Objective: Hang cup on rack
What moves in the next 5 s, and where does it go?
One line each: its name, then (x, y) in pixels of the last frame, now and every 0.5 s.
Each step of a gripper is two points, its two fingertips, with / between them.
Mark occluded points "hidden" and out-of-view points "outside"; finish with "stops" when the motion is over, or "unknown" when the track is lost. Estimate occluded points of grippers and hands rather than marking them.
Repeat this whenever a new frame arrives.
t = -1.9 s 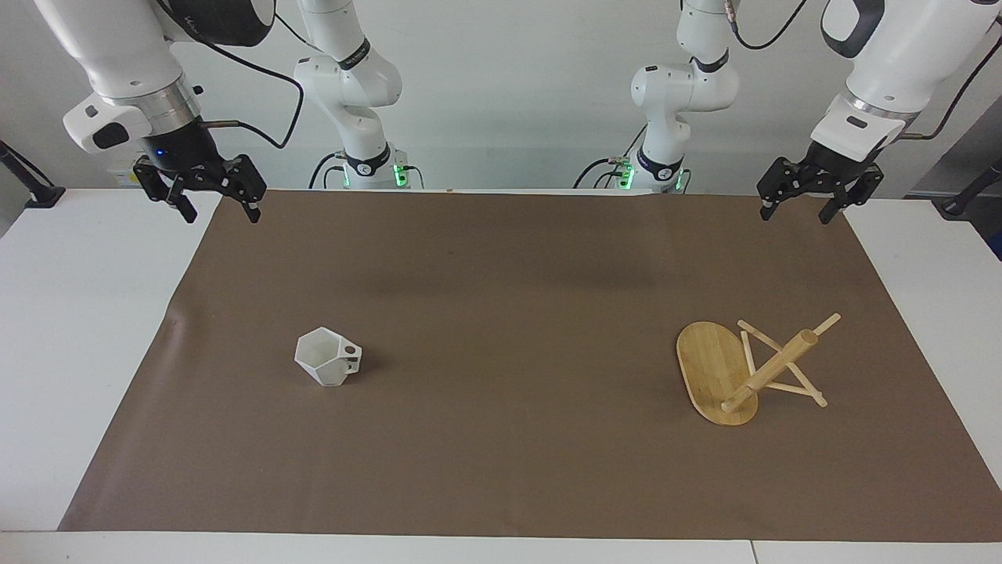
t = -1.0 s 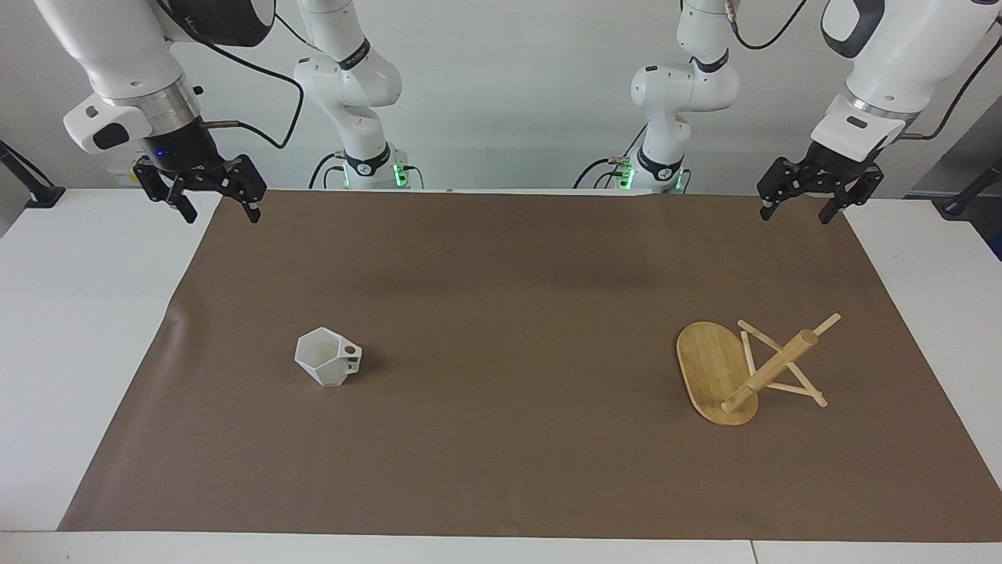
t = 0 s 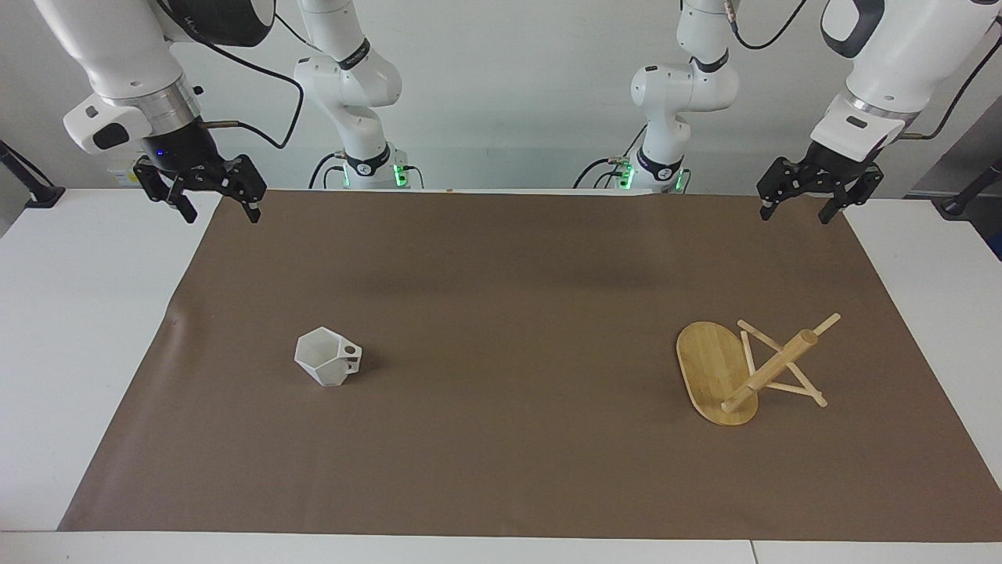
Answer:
robot's right gripper: (194, 219)/(254, 219) (194, 219)/(254, 219) (195, 219)/(254, 219) (197, 230)/(256, 231) (209, 241)/(265, 241) (217, 261)/(270, 262) (230, 285)/(281, 285) (239, 306)/(289, 306) (247, 326)/(296, 326) (259, 340)/(307, 341) (265, 349)/(311, 351)

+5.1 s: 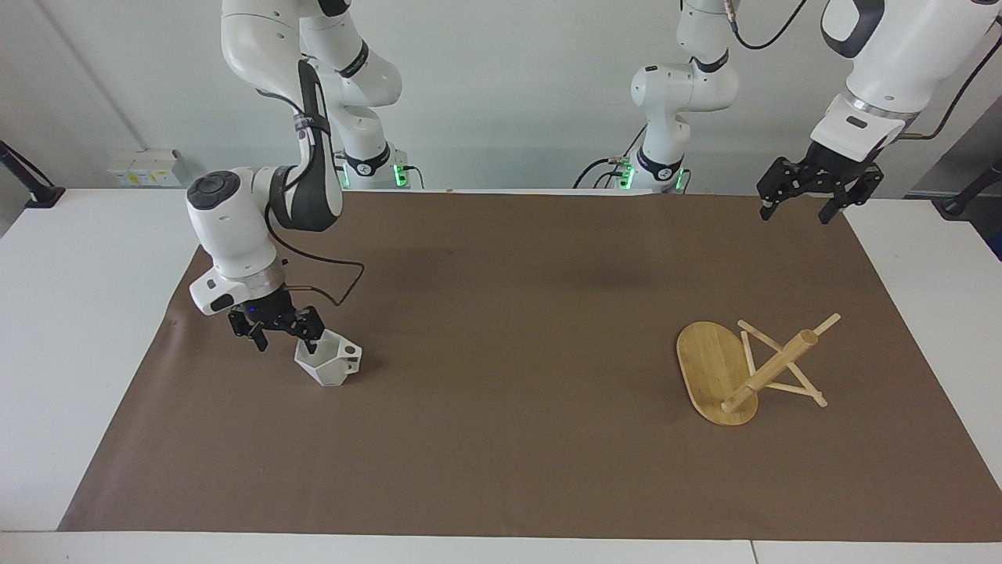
white hexagonal cup: (327, 357) (327, 357) (327, 357) (324, 357) (321, 359) (322, 356) (320, 348) (314, 327) (309, 300) (328, 267) (391, 246)
robot's left gripper: (768, 215)/(823, 217) (768, 215)/(823, 217) (768, 215)/(823, 217) (768, 215)/(823, 217) (768, 215)/(823, 217) (768, 215)/(823, 217) (768, 215)/(823, 217) (768, 215)/(823, 217) (755, 214)/(807, 213) (707, 206)/(749, 198) (681, 207)/(698, 183)
robot's right gripper: (266, 349)/(312, 351) (271, 349)/(314, 352) (281, 352)/(308, 355) (289, 354)/(306, 355) (298, 354)/(299, 355) (298, 352)/(300, 353) (295, 345)/(297, 345) (290, 325)/(292, 326) (283, 299)/(285, 299) (297, 264)/(299, 264) (363, 246)/(365, 246)

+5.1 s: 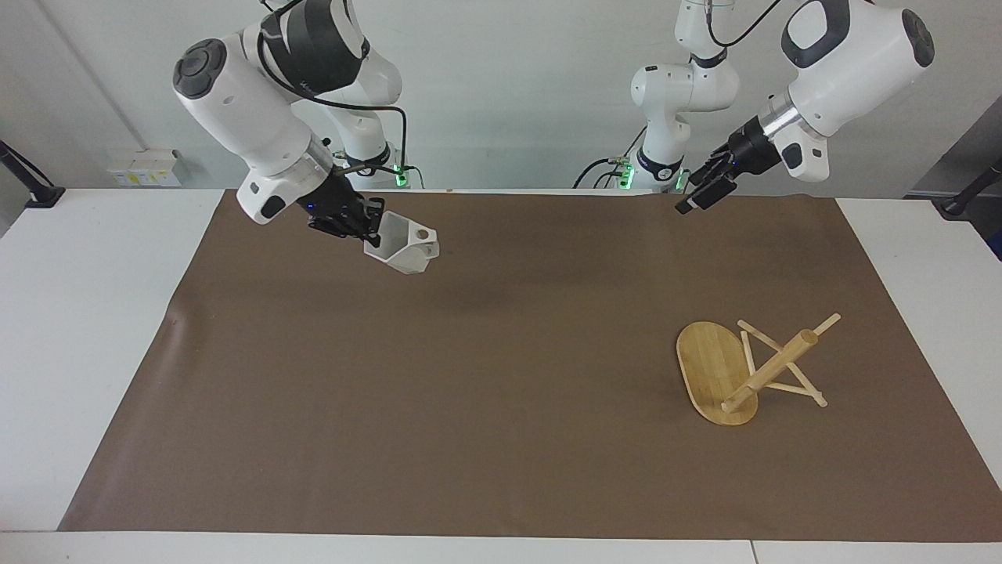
white hexagonal cup: (401, 243) (480, 230) (535, 221) (572, 212) (593, 210) (595, 210) (593, 211) (594, 211) (595, 210) (598, 209) (606, 215)
robot's left gripper: (681, 208)/(693, 182) (670, 223)/(657, 188) (645, 241)/(628, 200) (629, 245)/(617, 202) (645, 236)/(632, 190) (650, 251)/(634, 205) (619, 250)/(606, 205) (611, 248)/(601, 204) (608, 242)/(601, 209) (611, 240)/(604, 206) (623, 245)/(615, 211)
robot's right gripper: (374, 244)/(376, 244) (454, 231)/(455, 231) (509, 220)/(511, 220) (548, 210)/(550, 209) (568, 209)/(570, 208) (568, 210)/(569, 209) (567, 211)/(568, 211) (567, 211)/(569, 211) (568, 210)/(569, 210) (570, 208)/(572, 208) (557, 209)/(581, 205)

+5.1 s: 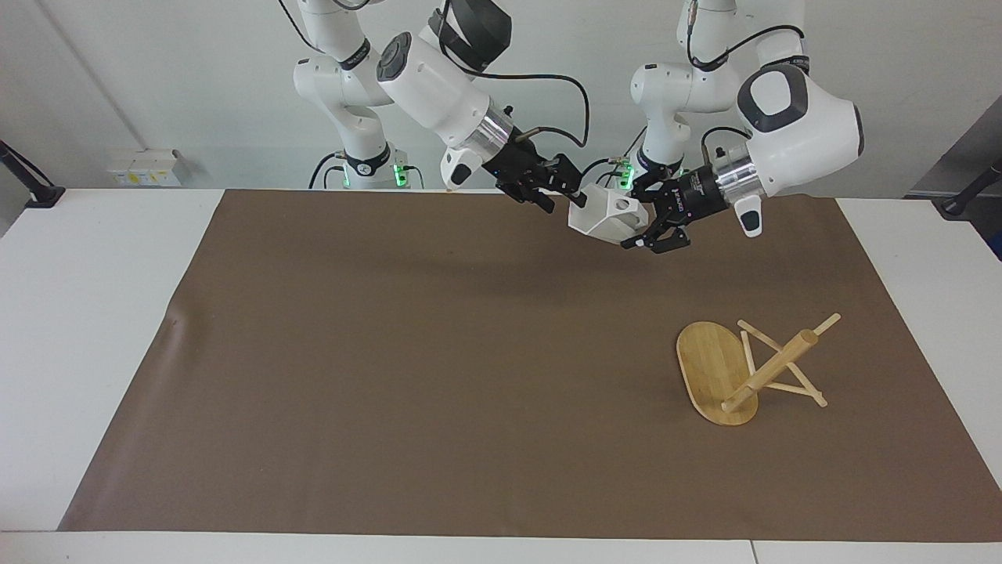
white hexagonal cup: (607, 216) (620, 242) (647, 286) (673, 306) (697, 323) (703, 330) (711, 335) (722, 341) (730, 345) (734, 350) (739, 356)
robot's left gripper: (624, 245)/(615, 211) (640, 265)/(627, 233) (673, 299)/(649, 270) (701, 315)/(669, 290) (716, 325)/(681, 304) (723, 332)/(686, 312) (728, 334)/(691, 315) (735, 339)/(697, 322) (740, 340)/(702, 326) (742, 345)/(705, 331) (758, 344)/(707, 326)
robot's right gripper: (555, 209)/(583, 204) (543, 212)/(583, 202) (517, 231)/(560, 219) (467, 259)/(512, 246) (379, 288)/(427, 275) (308, 298)/(358, 287) (285, 290)/(335, 276) (260, 275)/(312, 264) (246, 257)/(299, 250) (218, 231)/(276, 227) (194, 217)/(252, 219)

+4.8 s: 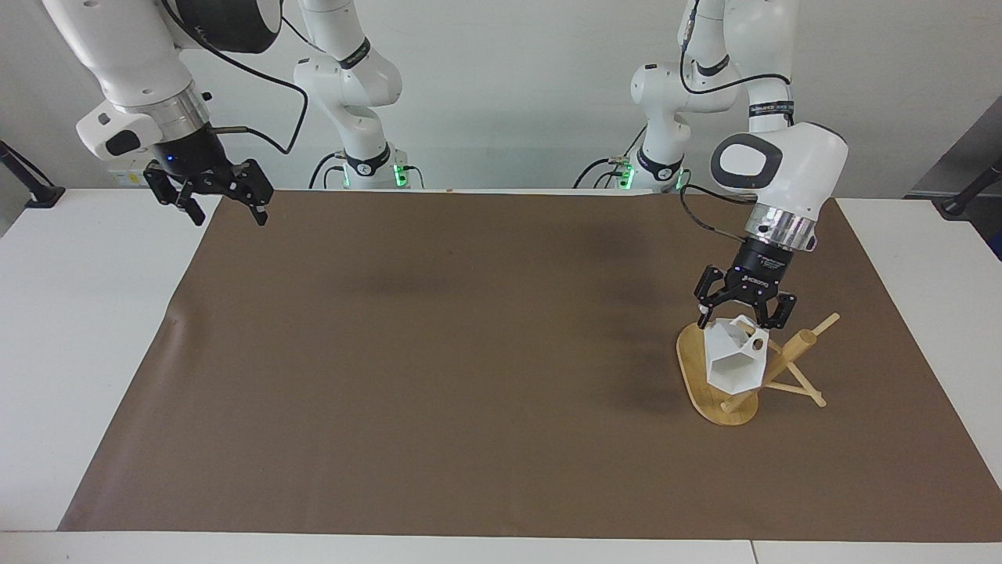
robot's left gripper: (748, 345)/(705, 329) (775, 343)/(723, 325) (797, 315)/(743, 290) (816, 296)/(769, 264) (806, 294)/(788, 262) (795, 272)/(809, 246) (772, 243)/(815, 235) (776, 196)/(831, 196) stops

